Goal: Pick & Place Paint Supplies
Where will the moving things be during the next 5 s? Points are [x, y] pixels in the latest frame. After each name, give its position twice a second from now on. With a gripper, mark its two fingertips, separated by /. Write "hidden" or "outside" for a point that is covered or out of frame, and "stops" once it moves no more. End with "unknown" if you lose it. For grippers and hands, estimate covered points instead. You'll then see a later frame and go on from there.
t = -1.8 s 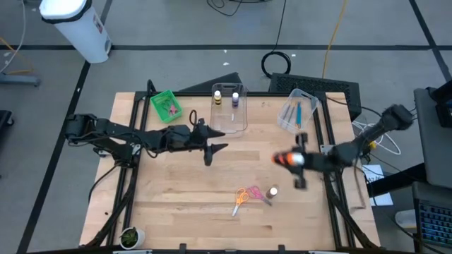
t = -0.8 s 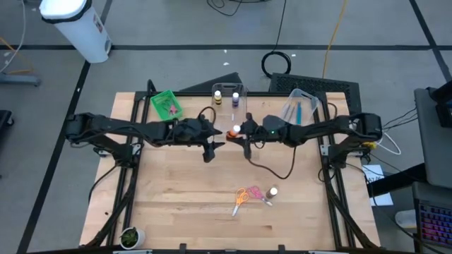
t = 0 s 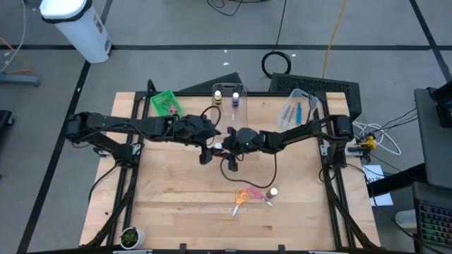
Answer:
orange paint bottle: [218, 148] [218, 149] [218, 149] [218, 150] [220, 146] [223, 135] [228, 132] [232, 134] [230, 119] [220, 112] [218, 119]
robot's left gripper: [221, 133]/[224, 149] [220, 139]/[222, 154] [219, 138]/[221, 149] [220, 143]/[221, 149] [220, 140]/[221, 146] [223, 123]/[224, 129] [225, 122]/[227, 128] [228, 126]/[228, 132] [224, 112]/[225, 118] [215, 102]/[217, 107] [217, 114]/[218, 118]
robot's right gripper: [214, 153]/[214, 148] [214, 154]/[214, 149] [215, 154]/[215, 149] [215, 155]/[215, 149] [217, 154]/[217, 148] [228, 147]/[228, 141] [231, 143]/[231, 136] [232, 150]/[232, 138] [242, 150]/[242, 133] stops

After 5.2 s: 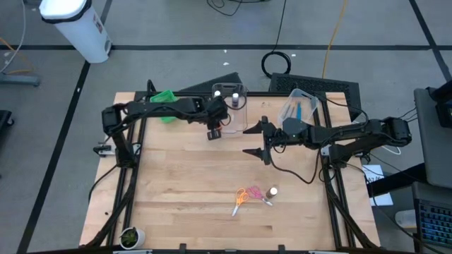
brown paint bottle: [272, 193] [272, 193] [272, 193] [272, 193] [272, 192] [272, 192] [272, 191] [266, 182] [249, 159] [247, 153] [243, 148]
robot's left gripper: [217, 117]/[218, 121] [217, 117]/[219, 125] [214, 112]/[217, 124] [209, 112]/[214, 124] [212, 114]/[216, 126] [213, 117]/[217, 129] [213, 118]/[217, 129] [220, 113]/[223, 125] [242, 138]/[241, 152] [246, 145]/[244, 159] [246, 150]/[246, 155]
robot's right gripper: [243, 149]/[244, 132] [243, 149]/[244, 132] [260, 154]/[261, 138] [283, 184]/[284, 168] [278, 193]/[275, 177] [270, 201]/[267, 186] [269, 200]/[267, 189] [263, 188]/[262, 183] [245, 160]/[245, 156] [242, 153]/[243, 149] [241, 154]/[242, 149]

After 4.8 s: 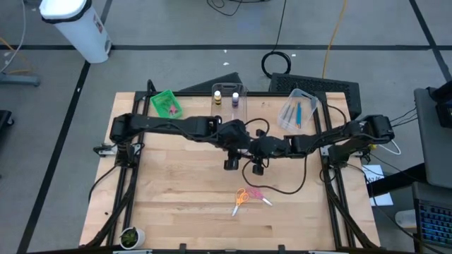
brown paint bottle: [246, 152] [237, 143] [237, 116] [235, 121] [236, 122] stops
pink scissors: [258, 195] [258, 195] [258, 195] [258, 195] [258, 195] [258, 195] [258, 195] [259, 194] [261, 191] [264, 188] [265, 187]
orange scissors: [240, 200] [240, 200] [240, 200] [240, 200] [240, 200] [240, 200] [240, 200] [239, 201] [232, 207] stops
robot's left gripper: [246, 148]/[245, 157] [241, 140]/[240, 146] [239, 112]/[239, 118] [236, 115]/[237, 119] [238, 121]/[239, 125] [236, 118]/[239, 125] [239, 110]/[242, 119] [240, 113]/[242, 124] [240, 117]/[241, 128] stops
robot's right gripper: [242, 154]/[243, 149] [241, 155]/[243, 146] [245, 159]/[247, 147] [244, 159]/[245, 147] [244, 159]/[245, 147] [244, 164]/[245, 152] [248, 174]/[250, 163] [253, 192]/[254, 180] [262, 181]/[263, 170] [259, 187]/[260, 175] [263, 200]/[261, 188]

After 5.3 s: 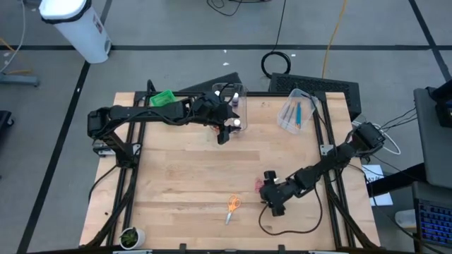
pink scissors: [265, 187] [264, 182] [260, 173] [255, 171] [250, 170] [247, 168] [241, 163] [219, 135] [196, 111] hidden hidden
robot's left gripper: [239, 117]/[241, 128] [239, 117]/[241, 128] [240, 119]/[241, 130] [251, 155]/[244, 167] [252, 165]/[245, 178] [252, 161]/[247, 172] [248, 169]/[248, 170] [227, 140]/[227, 141] [186, 94]/[187, 95] [169, 91]/[170, 92] [163, 98]/[165, 98]
robot's right gripper: [265, 199]/[263, 189] [264, 190]/[264, 189] [258, 175]/[258, 175] [256, 182]/[256, 182] [254, 176]/[254, 176] [248, 171]/[248, 171] [248, 171]/[248, 171] [246, 172]/[246, 162] [246, 172]/[245, 161] [245, 167]/[244, 158] [245, 168]/[244, 158]

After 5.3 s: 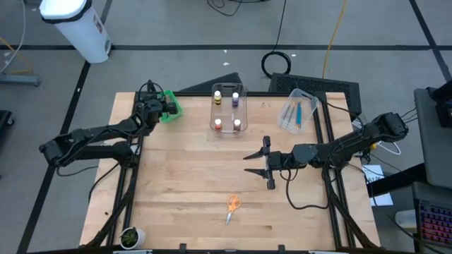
orange scissors: [232, 207] [232, 207] [232, 207] [232, 206] [230, 201] [229, 196] [233, 191] [237, 186] [237, 186] [237, 186] [242, 187]
robot's left gripper: [161, 98]/[166, 98] [176, 98]/[184, 101] [196, 116]/[199, 123] [198, 122]/[201, 130] stops
robot's right gripper: [245, 168]/[244, 158] [245, 168]/[244, 159] [236, 189]/[234, 181] [235, 203]/[231, 196] [236, 193]/[234, 187] [243, 188]/[242, 185] [242, 187]/[242, 187] [238, 185]/[237, 183] [236, 177]/[234, 171] [244, 176]/[244, 174] [243, 178]/[243, 177]

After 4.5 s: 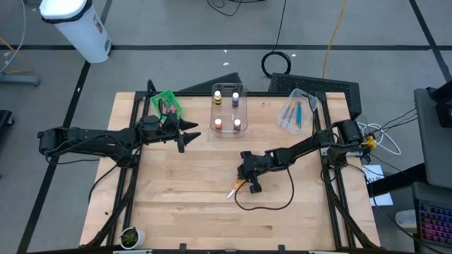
orange scissors: [237, 186] [242, 187] [234, 166] [232, 146] [232, 142] [231, 141] [213, 130] [164, 113] hidden hidden [163, 107]
robot's left gripper: [199, 124]/[201, 133] [198, 124]/[201, 132] [205, 134]/[206, 142] [222, 142]/[222, 153] [224, 139]/[226, 149] [224, 143]/[225, 145] [218, 134]/[218, 135] [170, 109]/[170, 109] [163, 111]/[163, 111] [157, 107]/[166, 110] [174, 112]/[182, 122]
robot's right gripper: [244, 176]/[244, 174] [243, 178]/[243, 177] [239, 158]/[239, 158] [242, 136]/[242, 136] [242, 136]/[242, 136] [242, 136]/[242, 136] [238, 143]/[241, 138] [235, 149]/[240, 138] stops

